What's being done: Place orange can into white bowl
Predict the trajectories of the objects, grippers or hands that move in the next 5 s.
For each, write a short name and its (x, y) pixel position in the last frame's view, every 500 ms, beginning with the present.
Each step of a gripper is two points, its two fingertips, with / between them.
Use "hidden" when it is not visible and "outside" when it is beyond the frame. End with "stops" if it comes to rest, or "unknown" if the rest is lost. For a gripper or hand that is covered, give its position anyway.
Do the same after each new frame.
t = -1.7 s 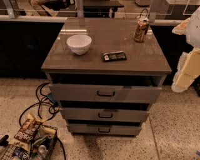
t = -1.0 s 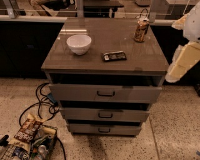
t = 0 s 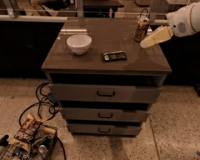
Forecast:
robot gripper: (142, 45)/(167, 16) (143, 41)/(170, 20) (143, 39)/(170, 21) (141, 37)/(163, 22) (137, 34)/(156, 22) (137, 32)/(155, 21) (135, 32)/(153, 21) (131, 30)/(148, 20) (130, 28)/(143, 20) (132, 27)/(139, 21) (132, 27)/(137, 21)

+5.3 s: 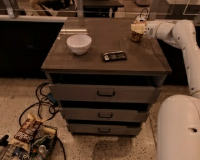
orange can: (138, 30) (137, 21) (137, 14) (130, 12) (117, 13) (102, 17) (87, 20) (79, 24) (78, 26) (81, 26) (82, 28)
robot gripper: (132, 27)/(137, 21) (130, 19)/(135, 14) (129, 12)/(134, 7) (122, 9)/(127, 4) (109, 10)/(114, 5) (92, 14)/(98, 8) (78, 18)/(85, 11) (69, 22)/(76, 15) (69, 23)/(76, 17) (73, 24)/(79, 18) (75, 27)/(80, 20)

